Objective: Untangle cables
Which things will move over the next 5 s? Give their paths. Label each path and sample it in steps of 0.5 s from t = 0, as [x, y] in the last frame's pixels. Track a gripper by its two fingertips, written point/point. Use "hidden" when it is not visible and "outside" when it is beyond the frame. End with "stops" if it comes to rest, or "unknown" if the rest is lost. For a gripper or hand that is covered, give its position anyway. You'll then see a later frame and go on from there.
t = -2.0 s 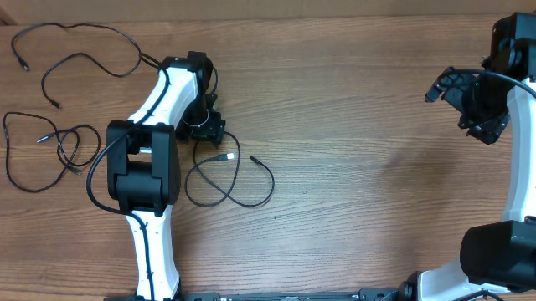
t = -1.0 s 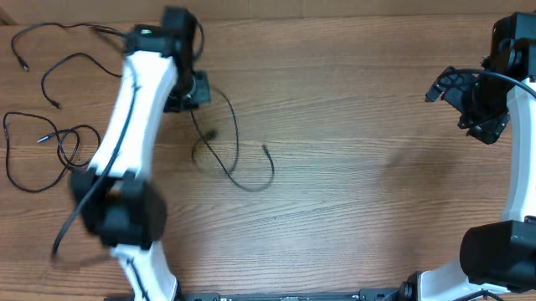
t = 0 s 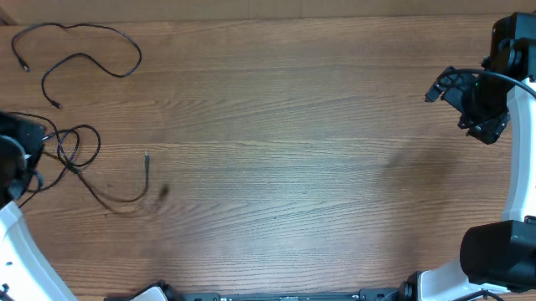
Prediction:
black USB cable: [94, 182] [89, 203] [84, 212] [78, 219] [75, 221] [75, 222] [73, 223] [72, 224] [69, 226] stops
robot's left gripper: [28, 149]/[28, 149] outside outside outside [31, 215]/[46, 188] [85, 200]/[105, 178] [104, 201]/[111, 195] [104, 217]/[104, 217] [90, 213]/[114, 187] [121, 159]/[160, 141] [187, 183]/[232, 196]

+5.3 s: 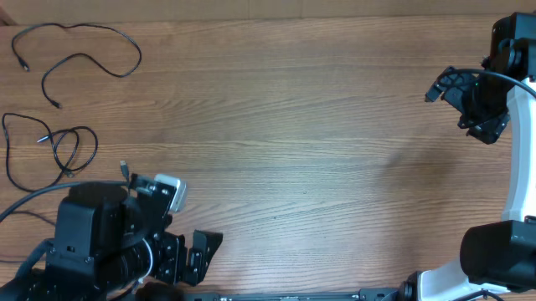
robot's left gripper: [173, 219]/[220, 235] [172, 229]/[219, 245] [174, 195]/[219, 218] [170, 190]/[214, 209] [168, 173]/[214, 190] [169, 167]/[215, 183] [163, 171]/[208, 181] stops

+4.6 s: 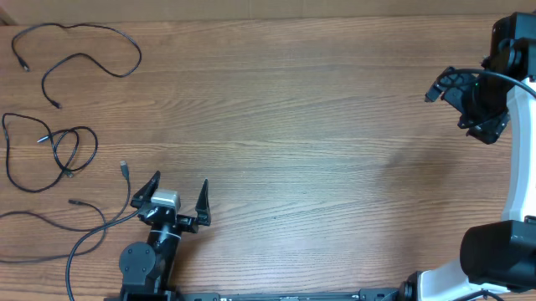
robot's right gripper: [428, 101]/[467, 130] [428, 101]/[467, 130] [428, 101]/[467, 130] [428, 101]/[467, 130] [438, 97]/[478, 128] [458, 103]/[502, 137] [453, 131]/[502, 155] [392, 175]/[436, 172] [375, 174]/[414, 166] [372, 172]/[412, 166] [381, 170]/[427, 165]

